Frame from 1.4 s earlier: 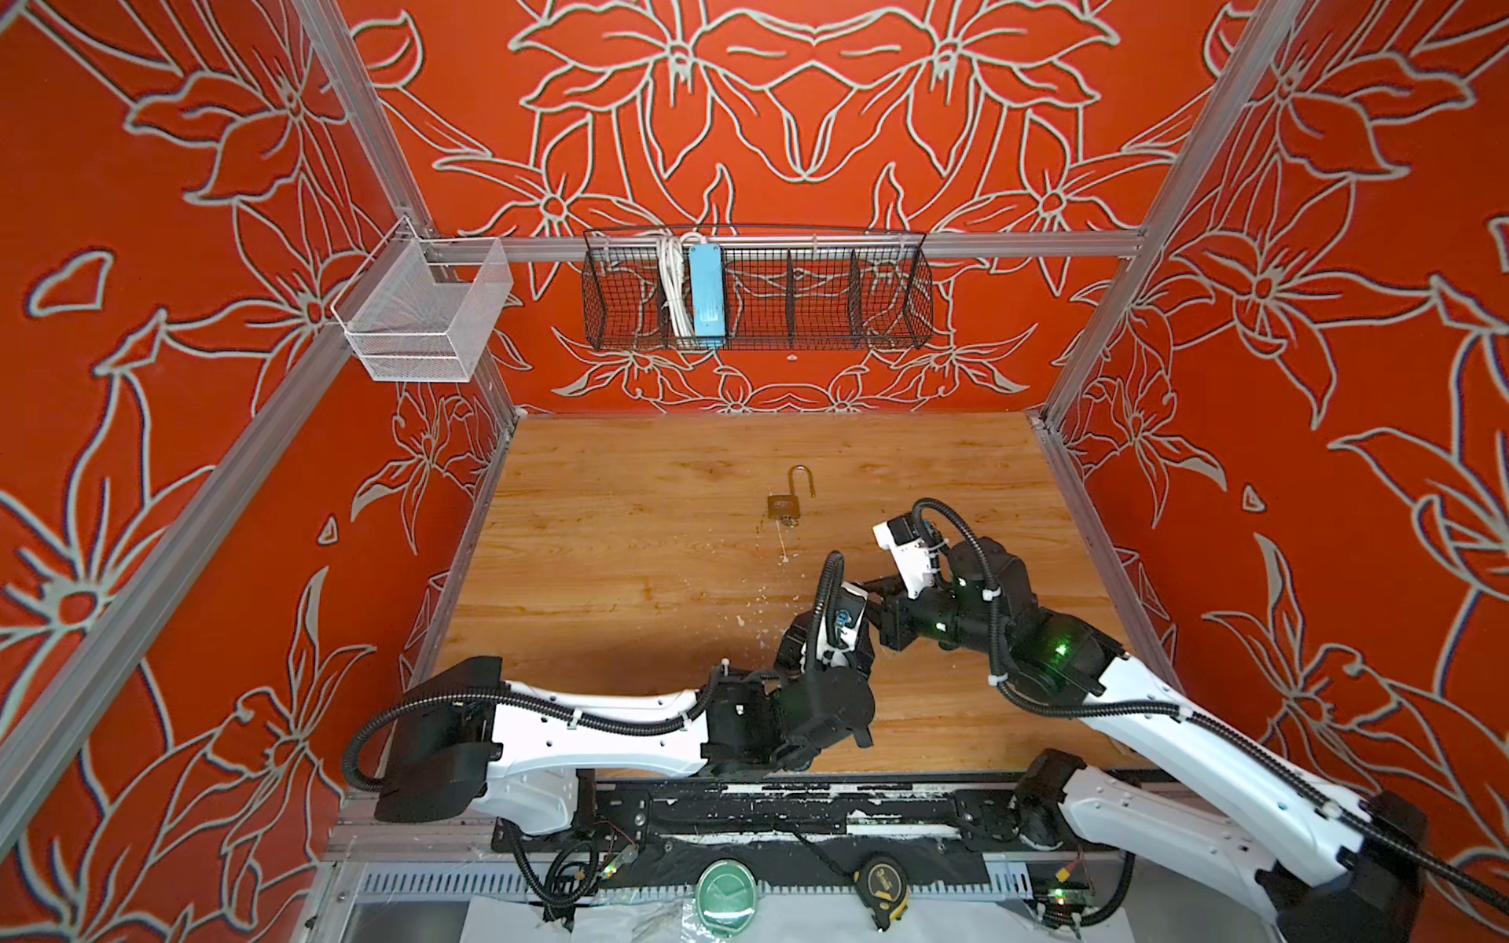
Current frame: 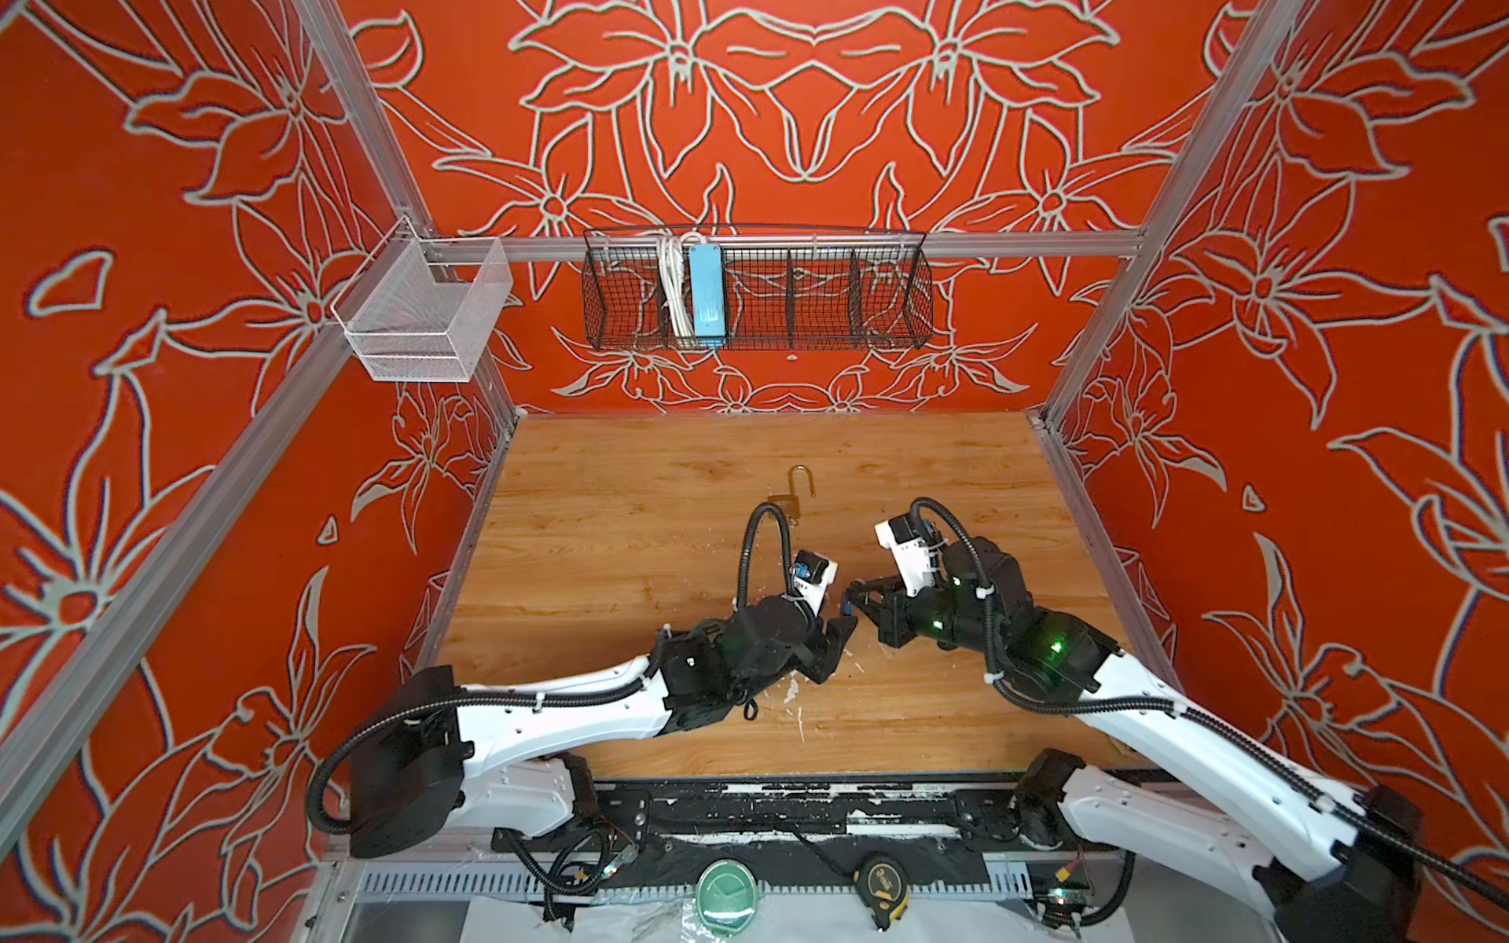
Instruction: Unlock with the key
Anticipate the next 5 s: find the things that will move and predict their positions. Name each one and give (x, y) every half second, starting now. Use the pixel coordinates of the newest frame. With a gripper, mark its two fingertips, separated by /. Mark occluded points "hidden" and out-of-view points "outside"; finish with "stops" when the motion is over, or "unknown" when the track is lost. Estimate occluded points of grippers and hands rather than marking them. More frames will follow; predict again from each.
robot's left gripper: (825, 602)/(854, 619) (828, 601)/(852, 612) (839, 600)/(846, 603) (771, 585)/(777, 588) (717, 555)/(721, 559) (717, 505)/(722, 508) (708, 511)/(712, 514) (697, 506)/(714, 522) (699, 533)/(731, 545) (570, 584)/(634, 578) (544, 605)/(604, 588)
robot's right gripper: (847, 593)/(850, 591) (845, 590)/(848, 589) (847, 583)/(850, 582) (847, 586)/(865, 585) (885, 594)/(907, 594) (877, 602)/(897, 603) (877, 597)/(897, 597) (880, 598)/(900, 599) (882, 601)/(904, 601) (959, 568)/(1018, 584) (983, 585)/(1047, 598)

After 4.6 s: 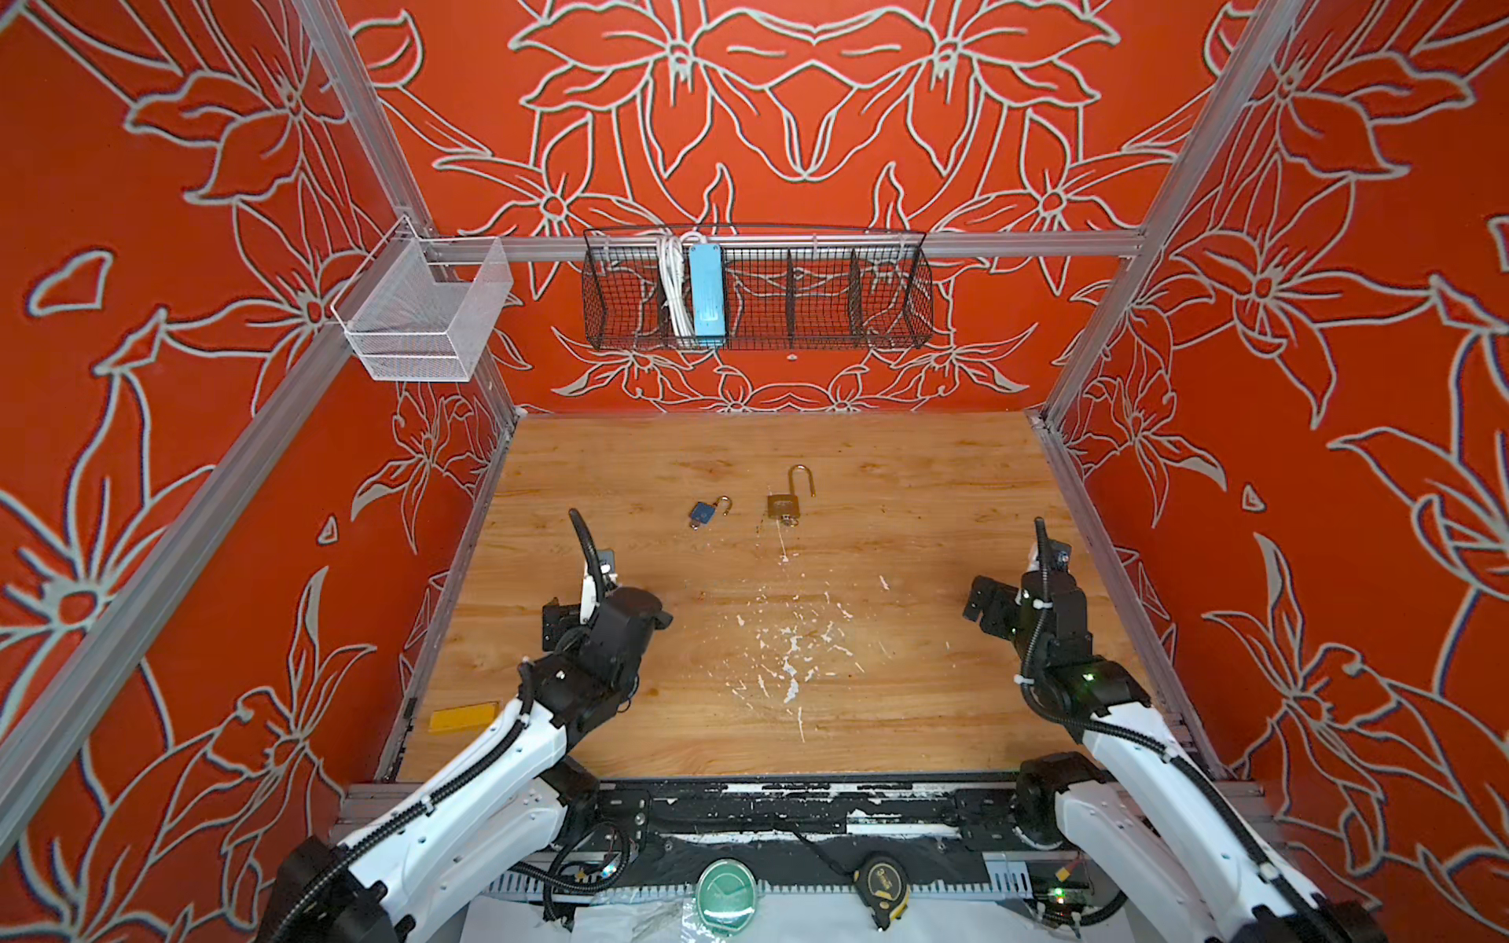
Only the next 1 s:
robot's left gripper: (559, 600)/(622, 594) (548, 593)/(606, 577) (575, 561)/(630, 553)
robot's right gripper: (979, 580)/(1040, 599) (975, 578)/(1038, 588) (950, 549)/(1006, 548)

